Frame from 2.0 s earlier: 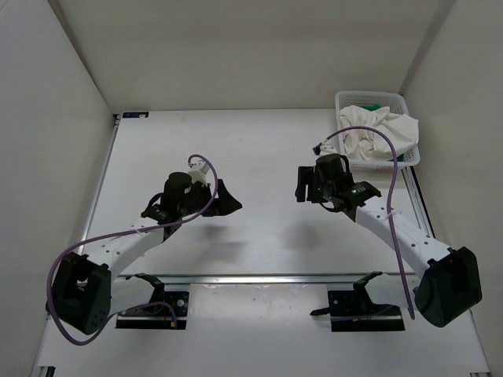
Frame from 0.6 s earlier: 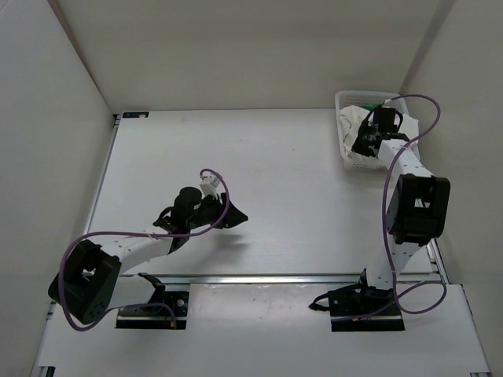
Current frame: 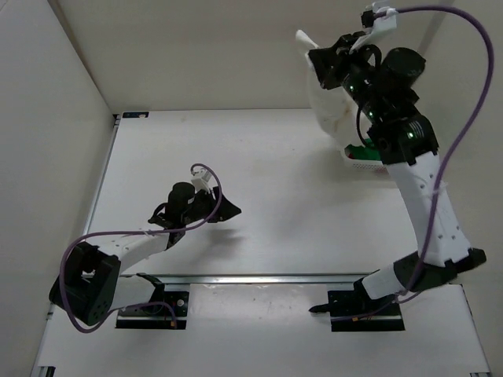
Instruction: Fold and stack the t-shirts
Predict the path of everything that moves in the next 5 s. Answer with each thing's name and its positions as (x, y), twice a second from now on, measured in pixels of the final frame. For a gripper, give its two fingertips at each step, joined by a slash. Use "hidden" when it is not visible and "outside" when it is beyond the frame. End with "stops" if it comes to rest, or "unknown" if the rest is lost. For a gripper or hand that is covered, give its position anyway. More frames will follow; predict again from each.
white t-shirt: (336, 101) (258, 182) (253, 221) stops
robot's left gripper: (233, 210)/(240, 210) (204, 194)/(211, 191) (197, 201)/(205, 197) (183, 189)/(191, 183) (153, 146)/(161, 140) stops
robot's right gripper: (313, 50)/(316, 50) (312, 76)/(314, 75) (305, 120)/(307, 121) (255, 154)/(257, 153) (183, 219)/(188, 214) (177, 211)/(183, 205) (182, 220)/(187, 213) (178, 218)/(184, 211) (178, 216)/(183, 209) stops

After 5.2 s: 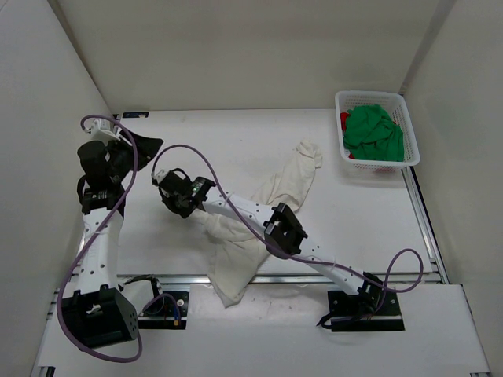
white t-shirt: (254, 223) (258, 216) (268, 210) (278, 213) (278, 215) (270, 211) (263, 187) (262, 162) (262, 165) (261, 166) (266, 161)
robot's left gripper: (153, 146)/(161, 140) (147, 128)/(154, 123) (218, 188)/(228, 186) (218, 223)/(231, 223) (226, 236)/(229, 236) (221, 179)/(221, 179) (217, 124)/(217, 124) (197, 159)/(206, 156) (182, 183)/(187, 176) (189, 177)/(192, 170) (189, 172)/(189, 172)
robot's right gripper: (184, 212)/(185, 211) (212, 173)/(214, 172) (304, 118)/(306, 117) (361, 163)/(364, 163) (361, 168)/(364, 168) (344, 166)/(346, 166) (334, 160)/(336, 160) (329, 182)/(332, 182) (323, 185)/(325, 184) (319, 186)/(321, 186) (317, 187)/(319, 187)

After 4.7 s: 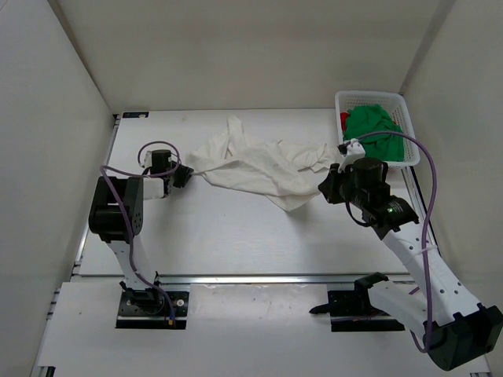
white t-shirt: (261, 166) (270, 158) (279, 151) (287, 146) (256, 154) (239, 153) (238, 144) (240, 172) (240, 173) (240, 169) (240, 166)
robot's left gripper: (190, 175)/(191, 170) (188, 171)/(188, 171) (194, 145)/(194, 145) (114, 67)/(114, 67) (158, 98)/(158, 98) (110, 43)/(110, 43) (144, 163)/(144, 163) (147, 201)/(147, 201) (147, 195)/(147, 195) (148, 183)/(148, 183) (142, 179)/(142, 179)
robot's right gripper: (319, 186)/(321, 186) (317, 188)/(319, 187) (333, 160)/(335, 160) (400, 84)/(403, 84) (323, 73)/(326, 73) (346, 7)/(349, 6) (314, 172)/(316, 172) (318, 226)/(320, 225) (327, 192)/(329, 192) (314, 159)/(316, 159) (312, 149)/(314, 149)

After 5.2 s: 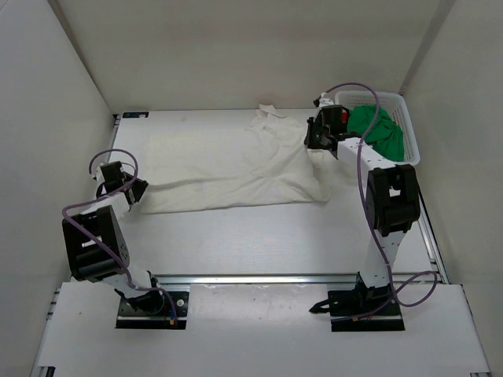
white t-shirt: (240, 165) (238, 164) (238, 164) (238, 164) (238, 164) (238, 164) (239, 166) (243, 175) (248, 186) stops
robot's left gripper: (143, 188)/(145, 184) (142, 204)/(146, 198) (151, 214)/(153, 210) (154, 209)/(154, 209) (152, 208)/(152, 208) (152, 208)/(152, 208) (151, 207)/(151, 207) (149, 217)/(149, 217) (154, 211)/(160, 205) (197, 210)/(202, 208) (205, 215)/(210, 214)
robot's right gripper: (305, 142)/(307, 142) (320, 164)/(322, 165) (317, 182)/(325, 183) (318, 182)/(319, 183) (322, 177)/(329, 179) (325, 194)/(333, 198) (327, 192)/(329, 193) (334, 222)/(336, 223) (333, 208)/(337, 210) (283, 190)/(286, 190) (281, 190)/(284, 190)

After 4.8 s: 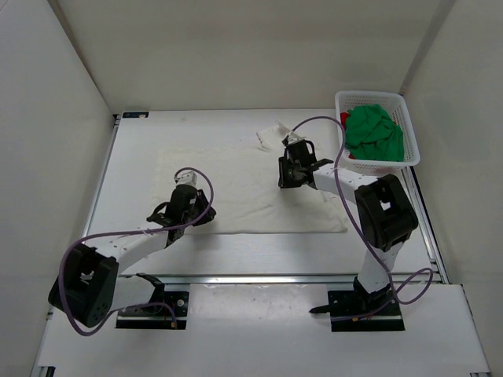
white t-shirt: (248, 186) (248, 186) (248, 186) (248, 186) (248, 186) (248, 186) (248, 186) (248, 188) (249, 196) stops
robot's left gripper: (209, 213)/(214, 211) (204, 213)/(210, 211) (205, 211)/(211, 210) (205, 212)/(211, 210) (202, 210)/(208, 208) (203, 210)/(208, 208) (209, 205)/(215, 203) (224, 213)/(225, 213) (216, 239)/(216, 239) (202, 167)/(204, 165) (180, 164)/(183, 162)
robot's right gripper: (279, 184)/(284, 184) (280, 189)/(287, 188) (279, 189)/(288, 187) (282, 192)/(284, 192) (275, 170)/(283, 170) (279, 191)/(281, 191) (271, 187)/(277, 187) (289, 217)/(291, 217) (292, 235)/(294, 234) (282, 157)/(287, 157) (279, 131)/(289, 129)

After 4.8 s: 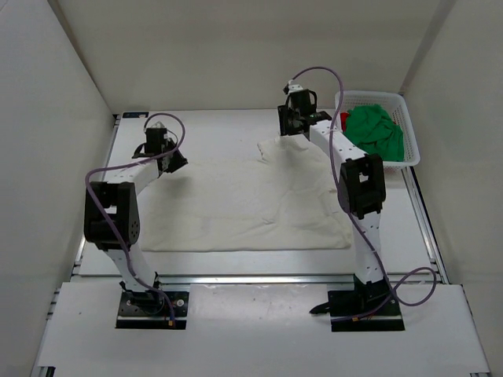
white t-shirt: (249, 200) (249, 200) (249, 200) (249, 200) (249, 200) (249, 199) (249, 199) (250, 198) (250, 198) (247, 208) (247, 215)
robot's left gripper: (184, 164)/(187, 162) (178, 162)/(181, 161) (178, 161)/(181, 159) (171, 159)/(174, 157) (169, 158)/(172, 156) (155, 159)/(162, 156) (154, 162)/(158, 160) (158, 160)/(158, 160) (160, 160)/(160, 160) (156, 167)/(156, 167) (147, 181)/(147, 181)
robot's right gripper: (281, 131)/(290, 130) (279, 133)/(288, 130) (274, 132)/(283, 129) (274, 134)/(281, 132) (279, 137)/(281, 136) (282, 128)/(283, 128) (278, 127)/(280, 127) (283, 124)/(285, 124) (303, 116)/(304, 116) (318, 171)/(320, 171) (333, 201)/(335, 202)

